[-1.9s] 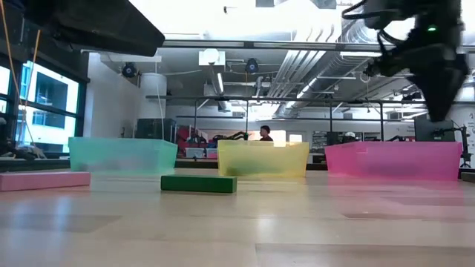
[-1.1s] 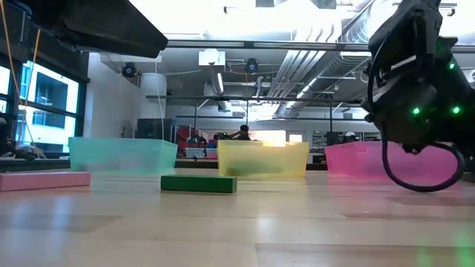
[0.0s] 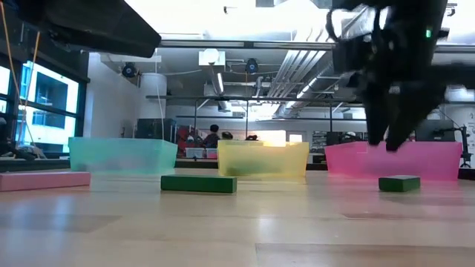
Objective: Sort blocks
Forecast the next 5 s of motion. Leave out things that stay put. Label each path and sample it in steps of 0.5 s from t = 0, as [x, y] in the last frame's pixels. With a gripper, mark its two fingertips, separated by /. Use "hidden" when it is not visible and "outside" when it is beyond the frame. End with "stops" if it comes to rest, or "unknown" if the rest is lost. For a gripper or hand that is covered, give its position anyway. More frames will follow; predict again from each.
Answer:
green block: [399, 183] [408, 185] [332, 152] [256, 127] [263, 163] [262, 166] stops
pink block: [43, 181] [43, 181] [43, 181] [43, 181] [45, 181] [56, 179] [65, 178] [49, 179] [38, 179] [69, 152] [121, 107]
robot's left gripper: [155, 51]/[160, 42] [154, 53]/[159, 43] [154, 53]/[159, 43] [151, 60]/[156, 46] [56, 103]/[53, 84] [51, 166]/[60, 166] [64, 175]/[80, 175] [57, 149]/[68, 148] [30, 169]/[43, 171] [42, 184]/[49, 184] [121, 108]/[125, 109]
robot's right gripper: [388, 149]/[375, 144] [431, 204]/[398, 195] [274, 124]/[274, 124] [260, 136]/[262, 137] [256, 150]/[262, 151] [236, 73]/[240, 76] [309, 49]/[302, 59] [385, 81]/[366, 94] [388, 78]/[368, 91] [392, 88]/[368, 98] [287, 101]/[282, 103]

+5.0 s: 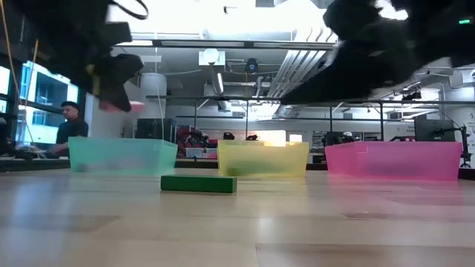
pink block: [121, 107] [124, 133] [126, 159] stops
green block: [199, 184] [199, 184] [199, 184] [204, 183] [212, 159] [243, 164] [257, 164] [261, 163] stops
robot's left gripper: [121, 108]/[125, 109] [128, 128]/[132, 129] [127, 155]/[134, 157] [131, 107]/[142, 105] [141, 66]/[147, 57] [150, 68]/[153, 60] [151, 97]/[156, 87] [134, 31]/[134, 15] [110, 24]/[103, 4] [124, 64]/[116, 46] [131, 83]/[128, 72]
robot's right gripper: [287, 101]/[282, 103] [263, 96]/[261, 103] [252, 100]/[248, 109] [181, 170]/[190, 169] [189, 182]/[193, 181] [237, 120]/[240, 122] [250, 157]/[254, 158] [285, 88]/[288, 93] [388, 15]/[379, 26] outside/[417, 10] [383, 68]/[376, 74]

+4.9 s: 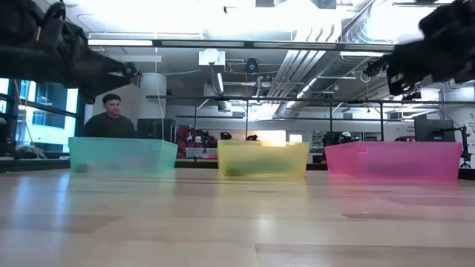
robot's left gripper: [130, 81]/[126, 68] [131, 86]/[130, 78] [131, 78]/[126, 68] stops
robot's right gripper: [393, 51]/[385, 57] [373, 79]/[368, 83] stops

